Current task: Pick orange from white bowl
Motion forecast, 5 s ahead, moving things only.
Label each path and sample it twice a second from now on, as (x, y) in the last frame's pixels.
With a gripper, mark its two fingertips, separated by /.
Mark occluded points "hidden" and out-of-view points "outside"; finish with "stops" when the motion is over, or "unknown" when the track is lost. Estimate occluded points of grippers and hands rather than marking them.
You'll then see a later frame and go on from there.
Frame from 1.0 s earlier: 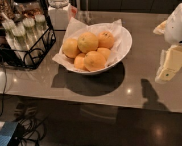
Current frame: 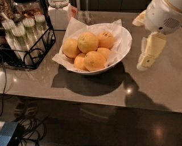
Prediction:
robot gripper: (141, 68)/(134, 23) (127, 61)/(120, 20) (113, 54)/(106, 16) (102, 51)/(94, 18) (95, 48)/(87, 20) (94, 49)/(87, 21) (90, 51)/(86, 23) (90, 52)/(87, 25) (90, 54)/(89, 27) (90, 54)/(89, 29) (89, 54)/(88, 33)

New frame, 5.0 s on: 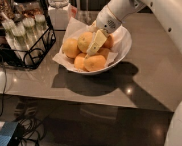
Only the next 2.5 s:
yellowish orange: (88, 42) (88, 43) (88, 44) (88, 41) (89, 39) (89, 39)
robot gripper: (89, 54)/(88, 33) (89, 54)/(88, 33) (89, 52)/(88, 33) (88, 48)/(87, 31) (88, 46)/(86, 29) (89, 48)/(85, 29)

